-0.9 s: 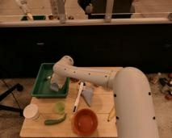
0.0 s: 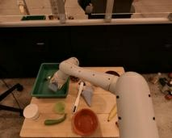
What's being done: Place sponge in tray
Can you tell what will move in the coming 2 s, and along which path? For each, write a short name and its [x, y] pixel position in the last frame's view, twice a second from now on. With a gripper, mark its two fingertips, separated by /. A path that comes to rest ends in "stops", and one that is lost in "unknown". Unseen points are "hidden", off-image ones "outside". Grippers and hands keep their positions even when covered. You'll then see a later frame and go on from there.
robot's right gripper: [55, 85]/[54, 85] [53, 86]/[53, 85] [54, 86]/[53, 85] [53, 86]/[52, 85] [54, 87]/[50, 84]

